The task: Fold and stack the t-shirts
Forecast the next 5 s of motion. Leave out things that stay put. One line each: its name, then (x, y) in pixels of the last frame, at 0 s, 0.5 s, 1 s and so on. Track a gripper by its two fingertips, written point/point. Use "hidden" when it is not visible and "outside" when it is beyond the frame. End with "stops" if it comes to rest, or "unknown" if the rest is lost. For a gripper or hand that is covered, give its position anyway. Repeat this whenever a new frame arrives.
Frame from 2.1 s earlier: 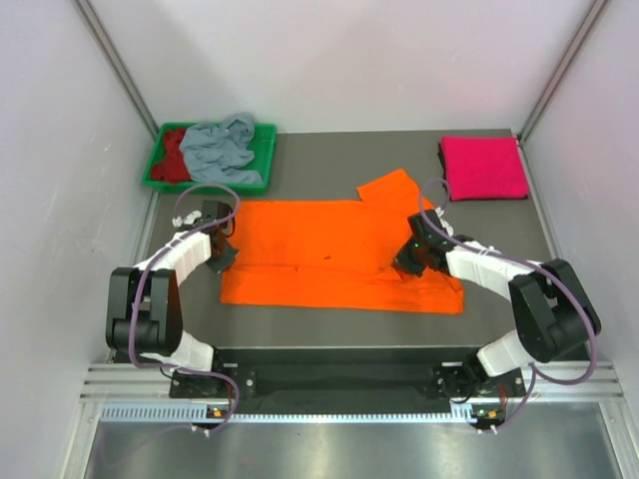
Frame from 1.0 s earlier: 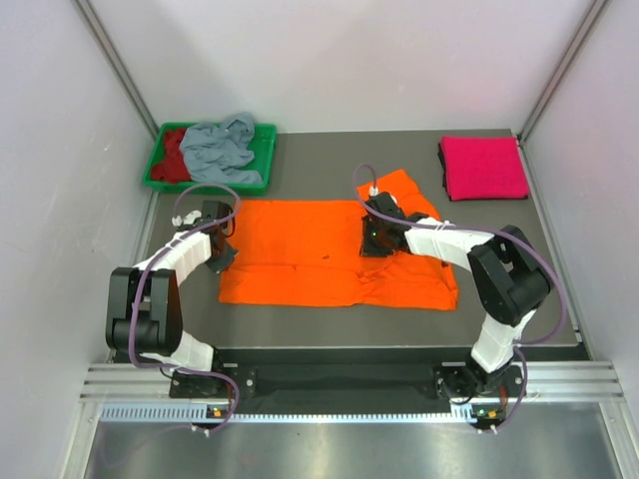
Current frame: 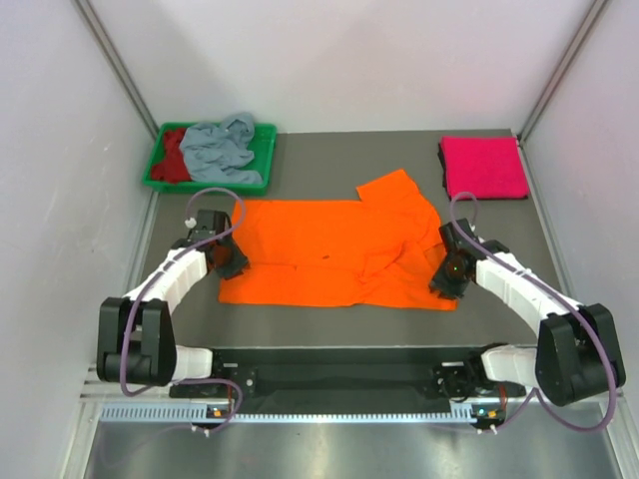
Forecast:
robot's left gripper: (242, 271)/(248, 267) (225, 280)/(231, 276) (214, 266)/(222, 259) (272, 240)/(282, 235) (266, 231)/(276, 226) (258, 234)/(269, 229) (257, 234)/(268, 229) (258, 240)/(269, 236) (260, 242)/(270, 237) (263, 255)/(273, 249) (235, 274)/(244, 267)
robot's right gripper: (434, 291)/(440, 294) (451, 300)/(458, 304) (454, 286)/(462, 291) (414, 255)/(420, 259) (376, 257)/(384, 259) (371, 256)/(380, 258) (374, 260)/(378, 261) (364, 255)/(367, 255) (357, 257)/(365, 258) (383, 239)/(387, 240) (411, 264)/(415, 265)

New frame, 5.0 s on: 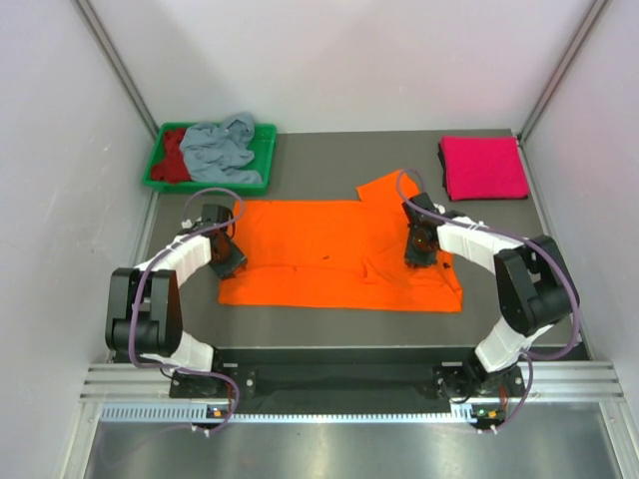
robot's left gripper: (234, 275)/(242, 268) (221, 278)/(228, 271) (215, 273)/(223, 266) (235, 276)/(237, 274) (228, 285)/(231, 282) (207, 215)/(215, 206) (211, 214)/(220, 203) (217, 215)/(227, 206) (226, 204)/(235, 197) (228, 204)/(235, 199) (231, 206)/(233, 205)
robot's right gripper: (412, 264)/(415, 265) (420, 267)/(423, 268) (426, 260)/(430, 262) (434, 293)/(437, 294) (445, 302)/(448, 304) (438, 234)/(446, 237) (416, 170)/(427, 172) (402, 168)/(413, 170) (397, 168)/(407, 172) (395, 172)/(404, 175) (394, 174)/(403, 177)

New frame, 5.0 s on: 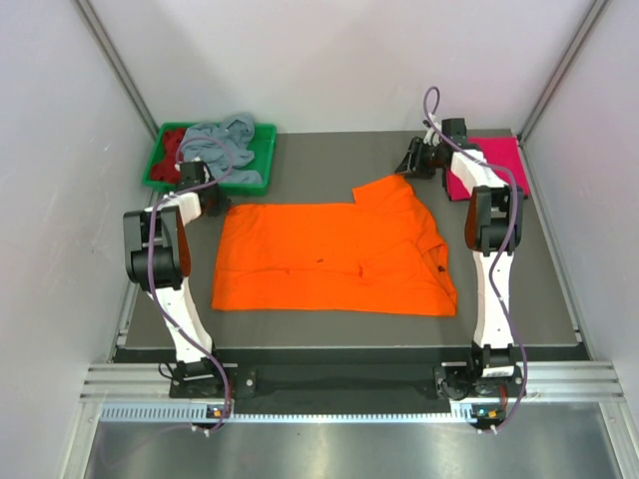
orange t-shirt: (336, 254) (336, 254) (336, 254) (336, 254) (336, 255) (334, 257) (335, 261) (335, 269) stops
robot's left gripper: (231, 207)/(233, 206) (234, 208)/(234, 208) (236, 211)/(236, 211) (232, 206)/(232, 206) (225, 209)/(225, 209) (225, 208)/(225, 208) (219, 211)/(219, 211) (219, 230)/(219, 230) (221, 246)/(221, 246) (219, 253)/(219, 253) (216, 242)/(216, 242)
robot's right gripper: (394, 174)/(403, 177) (397, 178)/(399, 179) (396, 175)/(396, 175) (405, 178)/(405, 178) (413, 182)/(413, 182) (424, 198)/(424, 198) (430, 215)/(430, 215) (430, 237)/(430, 237) (428, 261)/(428, 261) (428, 271)/(428, 271) (432, 260)/(432, 260)

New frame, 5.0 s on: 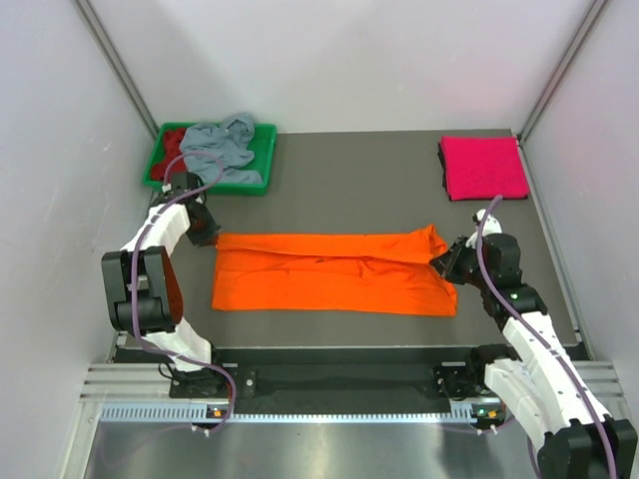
robot's left gripper: (216, 242)/(216, 242) (214, 259)/(215, 258) (210, 254)/(215, 251) (229, 261)/(232, 259) (221, 243)/(225, 241) (225, 245)/(229, 243) (259, 218)/(264, 216) (269, 236)/(273, 234) (263, 237)/(268, 236) stops
robot's right gripper: (432, 261)/(432, 261) (421, 292)/(421, 292) (427, 296)/(428, 296) (430, 298)/(431, 299) (426, 279)/(431, 281) (422, 280)/(427, 282) (423, 257)/(431, 260) (428, 247)/(435, 249) (425, 248)/(431, 250) (432, 259)/(432, 259) (431, 255)/(437, 258)

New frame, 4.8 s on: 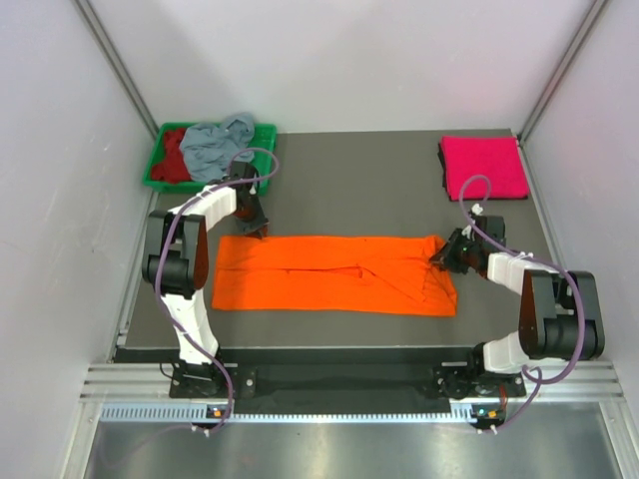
robot's left gripper: (260, 237)/(264, 235) (259, 236)/(263, 234) (259, 236)/(263, 234) (259, 236)/(263, 234) (257, 236)/(261, 234) (243, 232)/(247, 230) (242, 232)/(246, 230) (258, 234)/(262, 232) (259, 239)/(263, 237) (257, 239)/(261, 238) (251, 235)/(257, 234)
robot's right gripper: (432, 259)/(433, 260) (438, 235)/(445, 238) (434, 234)/(442, 237) (429, 235)/(437, 238) (434, 239)/(434, 239) (439, 245)/(440, 246) (440, 244)/(446, 247) (440, 231)/(448, 235) (440, 239)/(442, 240) (443, 240)/(443, 240) (443, 237)/(449, 240)

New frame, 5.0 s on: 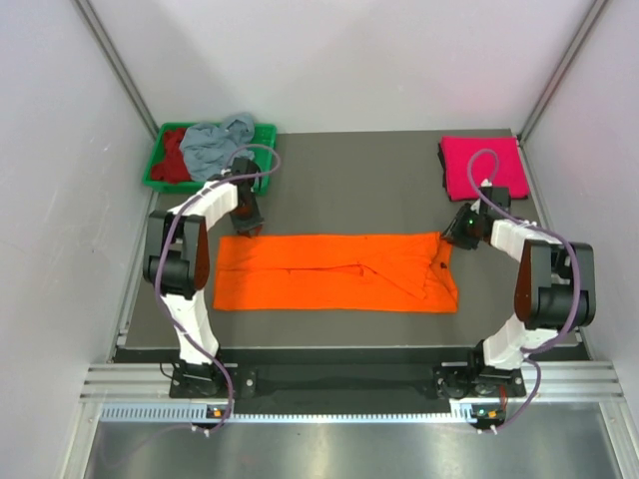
robot's left gripper: (251, 235)/(257, 234) (297, 239)/(303, 237) (327, 238)/(332, 236) (315, 242)/(319, 241) (307, 240)/(312, 239) (307, 240)/(312, 239) (306, 240)/(311, 239) (302, 236)/(307, 235) (284, 226)/(289, 225) (219, 235)/(225, 233) (222, 239)/(227, 237)
robot's right gripper: (443, 237)/(449, 240) (419, 235)/(430, 237) (397, 262)/(404, 262) (394, 268)/(400, 268) (420, 233)/(429, 236) (434, 231)/(442, 233) (443, 234)/(443, 234) (445, 233)/(445, 233) (448, 225)/(454, 230) (449, 216)/(457, 222) (445, 220)/(454, 226)

